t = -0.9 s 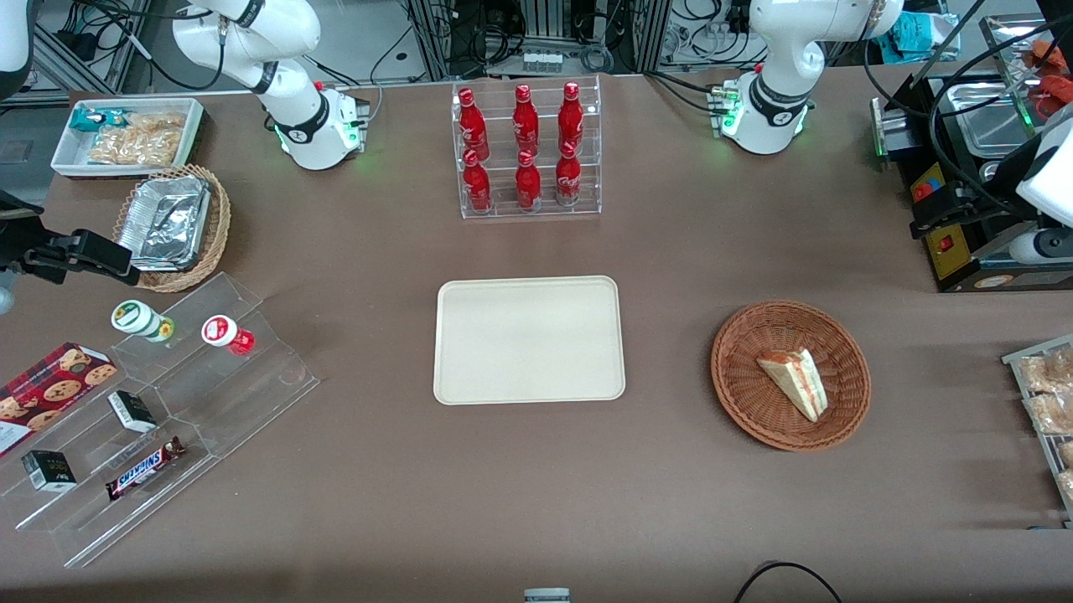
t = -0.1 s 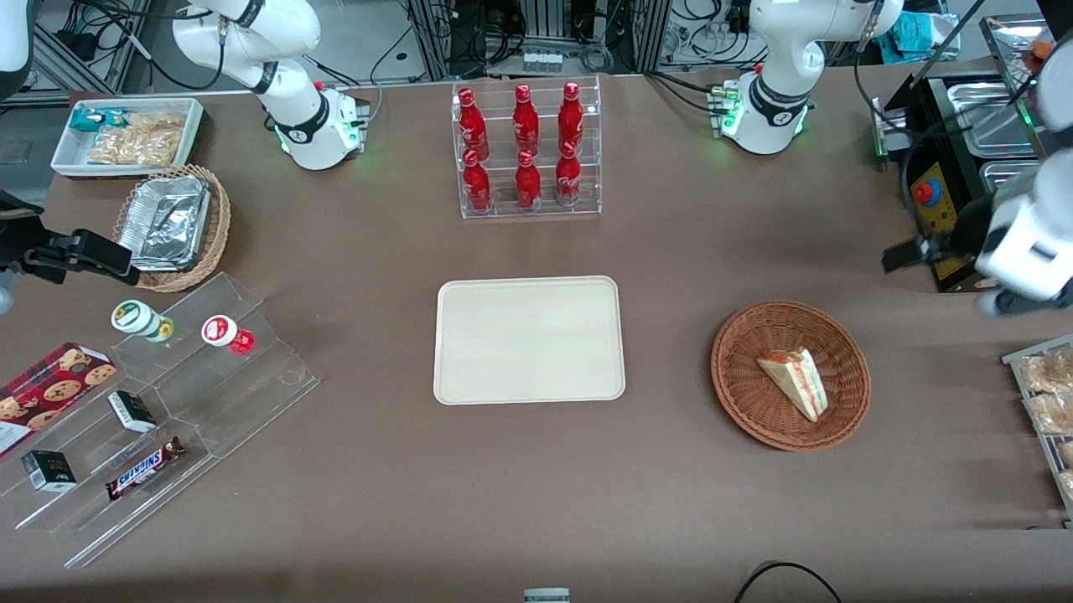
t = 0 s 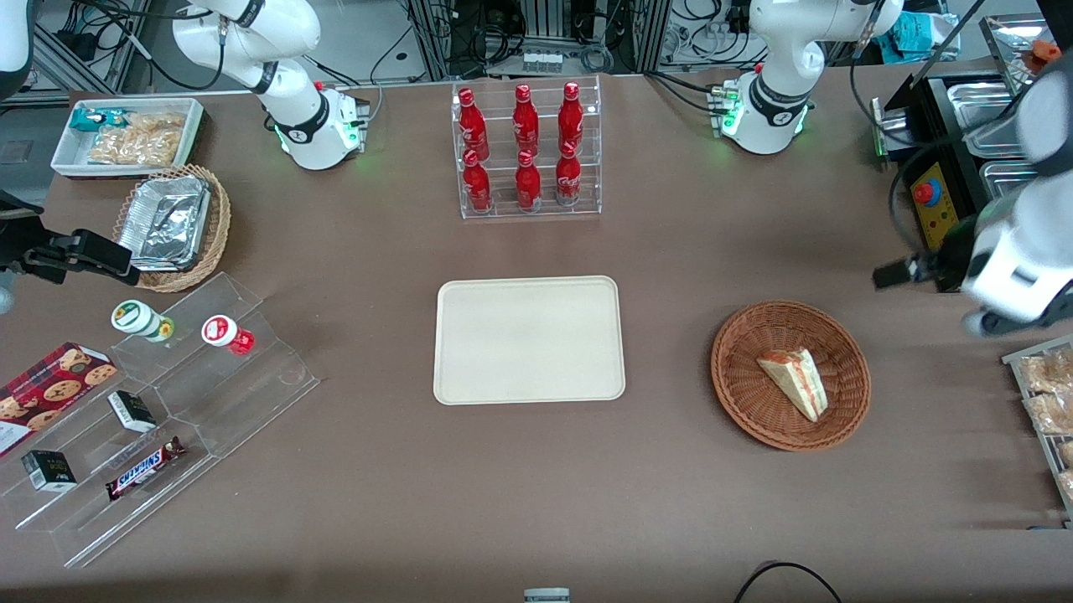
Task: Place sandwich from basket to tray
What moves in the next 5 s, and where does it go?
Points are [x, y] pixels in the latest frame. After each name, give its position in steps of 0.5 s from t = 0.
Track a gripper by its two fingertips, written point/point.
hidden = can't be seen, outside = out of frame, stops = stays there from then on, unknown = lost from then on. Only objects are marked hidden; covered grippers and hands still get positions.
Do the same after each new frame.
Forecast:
wrapped triangular sandwich: [796, 380] [796, 380] [796, 380] [789, 378] [695, 355] hidden hidden hidden [531, 335] stops
gripper: [879, 282]/[938, 266] [814, 371]/[857, 346] [783, 390]/[818, 364] [794, 383]/[805, 374] [693, 358]/[707, 351] [579, 346]/[593, 344] [532, 330]/[546, 331] [527, 327]/[545, 326] [523, 325]/[570, 322] [644, 303]/[703, 299] [779, 258]/[842, 255]

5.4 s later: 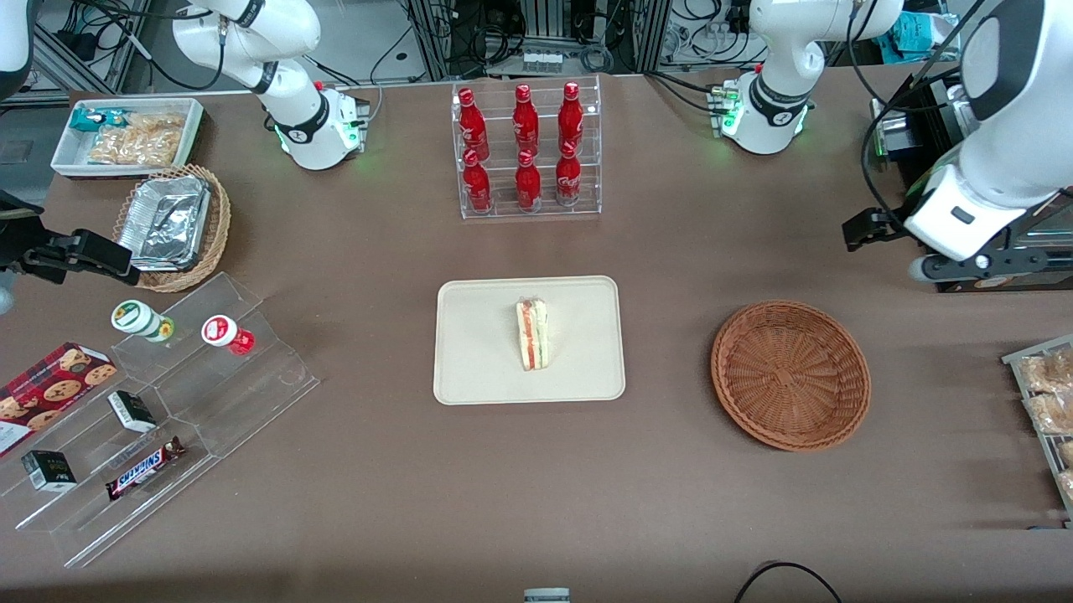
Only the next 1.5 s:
gripper: [851, 246]/[915, 240] [859, 247]/[923, 242] [863, 256]/[928, 250] [874, 255]/[940, 250]

